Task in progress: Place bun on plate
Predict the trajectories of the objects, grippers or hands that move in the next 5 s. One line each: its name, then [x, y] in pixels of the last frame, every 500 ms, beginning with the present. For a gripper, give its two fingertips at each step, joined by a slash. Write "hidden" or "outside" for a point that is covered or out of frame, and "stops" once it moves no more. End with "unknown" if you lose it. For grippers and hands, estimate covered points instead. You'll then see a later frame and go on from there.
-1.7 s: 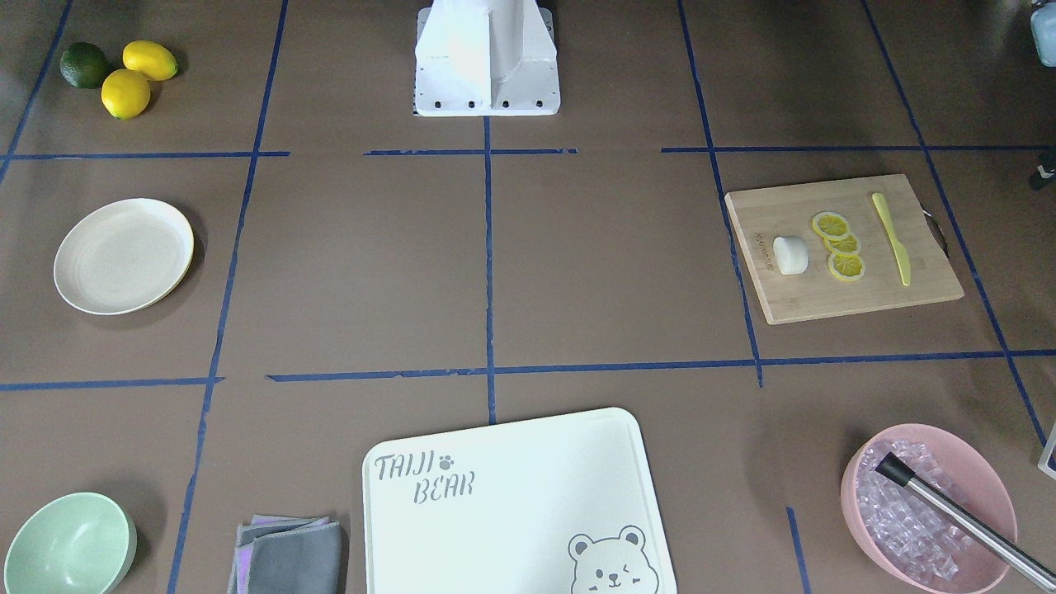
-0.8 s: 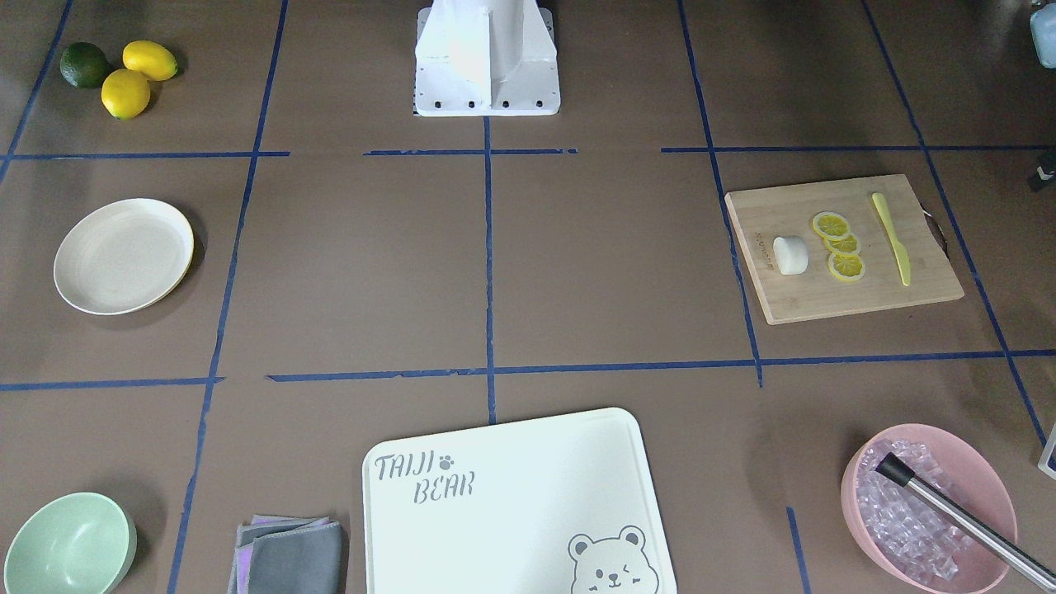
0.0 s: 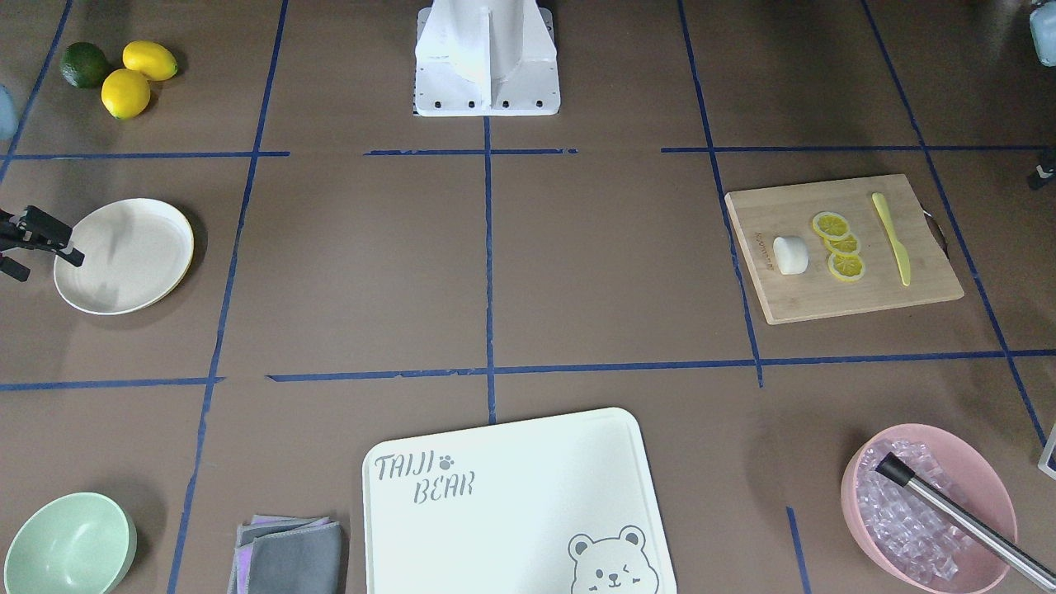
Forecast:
round white plate: [124, 256] [126, 256] [156, 261] [249, 278] [343, 295] [423, 294] [486, 275] [500, 271] stops
robot's right gripper: [80, 261]/[29, 275] [78, 263]/[51, 270] [69, 266]/[66, 267] [110, 274]/[107, 275] [241, 305]/[239, 306] [387, 300]/[384, 300] [438, 274]/[436, 275] [440, 275]/[429, 277] [366, 305]/[310, 307] [146, 325]/[72, 338] outside

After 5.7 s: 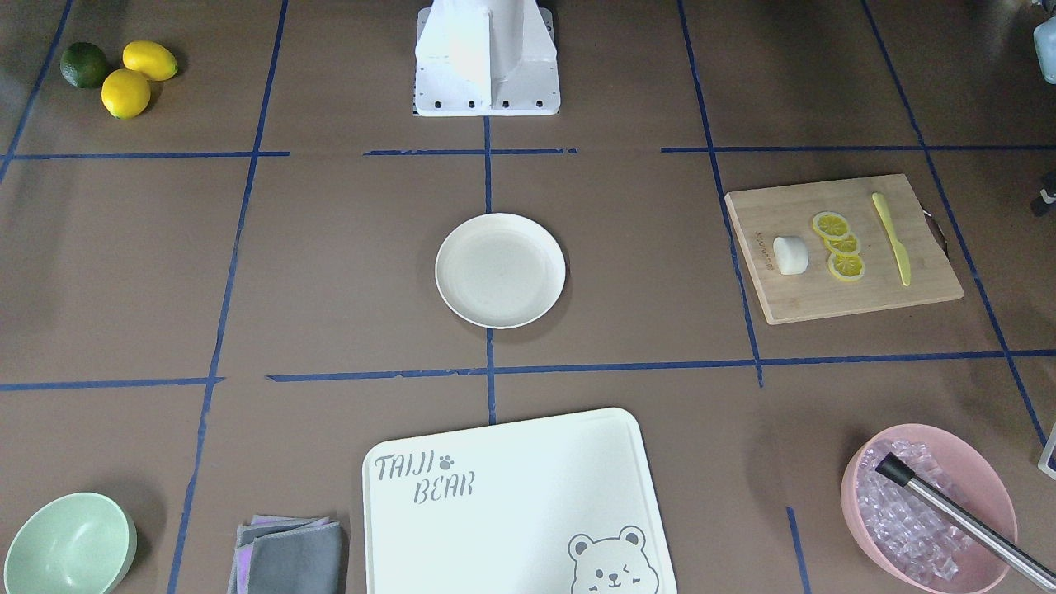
small white bun: [790, 254] [790, 254] [790, 254] [791, 255] [793, 255] [782, 257] [720, 260] [659, 264] [571, 266] [493, 266] [492, 268]
robot's left gripper: outside/[1036, 210] [1028, 245]/[968, 234] [897, 247]/[842, 244] [830, 244]/[778, 244] [814, 242]/[763, 242] [791, 246]/[777, 246] [767, 252]/[758, 252] [685, 259]/[676, 259] [541, 249]/[531, 250] [496, 254]/[485, 255] [507, 254]/[481, 256]

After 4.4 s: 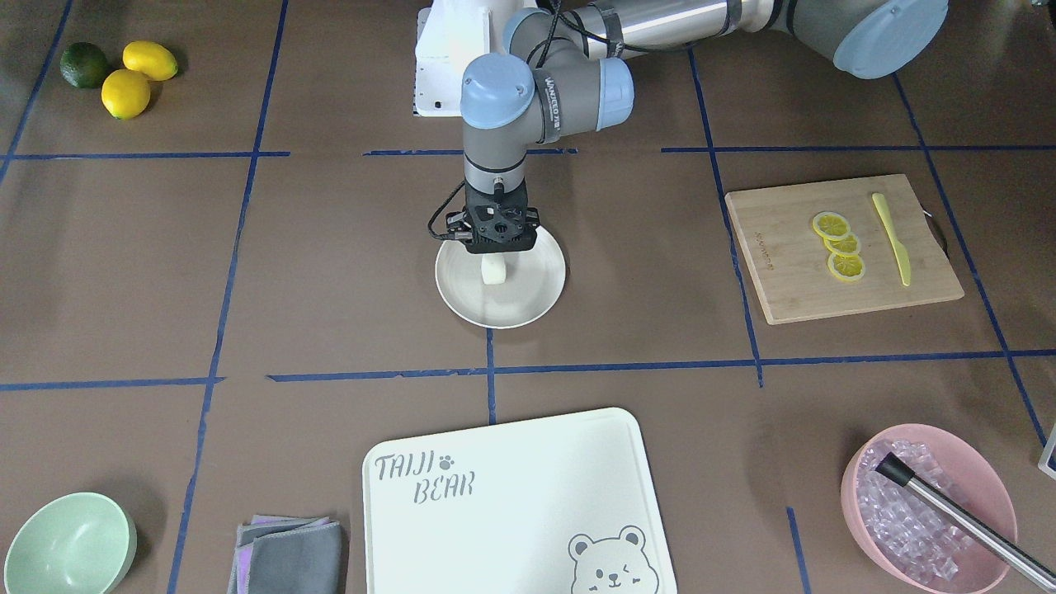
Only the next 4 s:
robot's left gripper: [498, 254]/[487, 255] [505, 254]/[481, 256] [523, 250]/[468, 252] [622, 256]/[563, 251] [878, 264]/[815, 248] outside/[1035, 202] outside stops

